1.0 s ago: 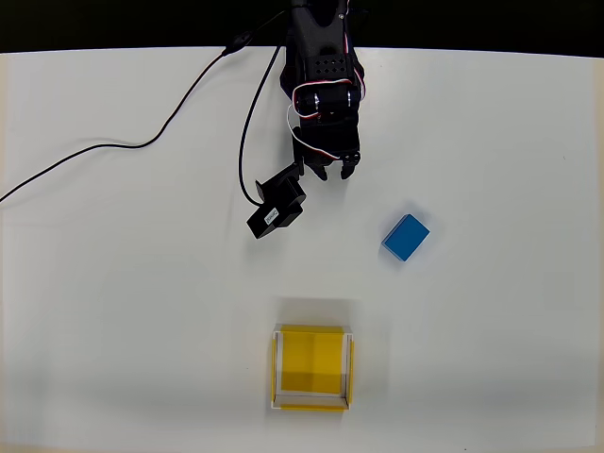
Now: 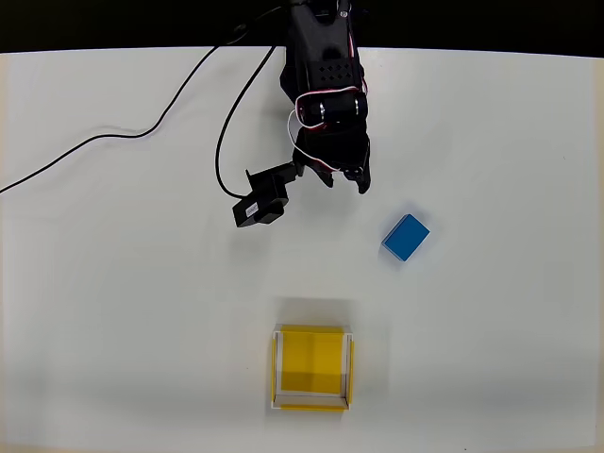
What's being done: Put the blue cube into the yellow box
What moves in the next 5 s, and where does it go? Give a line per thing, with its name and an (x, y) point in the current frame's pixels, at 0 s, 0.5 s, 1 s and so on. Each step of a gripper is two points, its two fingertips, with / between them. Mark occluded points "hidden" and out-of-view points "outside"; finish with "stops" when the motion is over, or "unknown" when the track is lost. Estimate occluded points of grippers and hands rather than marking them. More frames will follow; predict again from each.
blue cube: (405, 238) (405, 238) (405, 238) hidden (405, 238) (405, 239) hidden (345, 312) (277, 376) (307, 386) (308, 380)
black robot gripper: (330, 187)/(361, 193) (362, 243)/(396, 259) (382, 255)/(418, 272) (396, 249)/(431, 270) (393, 235)/(426, 255) (393, 232)/(416, 248) (385, 241)/(409, 256) (333, 303)/(361, 313) (263, 373)/(293, 382) (292, 382)/(324, 388) (291, 375)/(324, 383)

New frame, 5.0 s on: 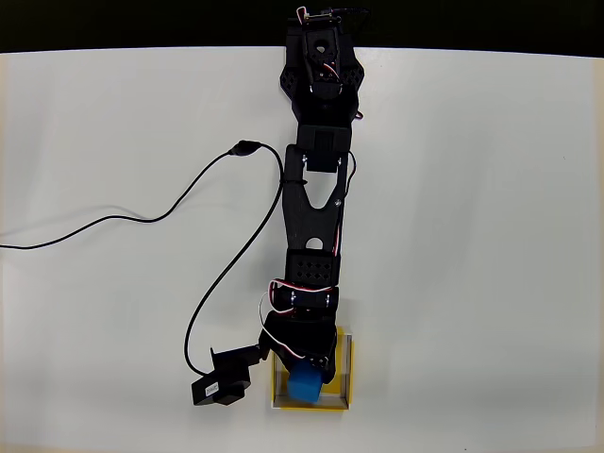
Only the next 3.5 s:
blue cube: (306, 380) (333, 381) stops
black robot gripper: (291, 375)/(324, 383) (292, 377)/(331, 386) (311, 314)/(334, 317) (317, 243)/(338, 244) (311, 213)/(331, 214) (316, 184)/(332, 183) (321, 182)/(336, 181) (325, 180)/(339, 179)

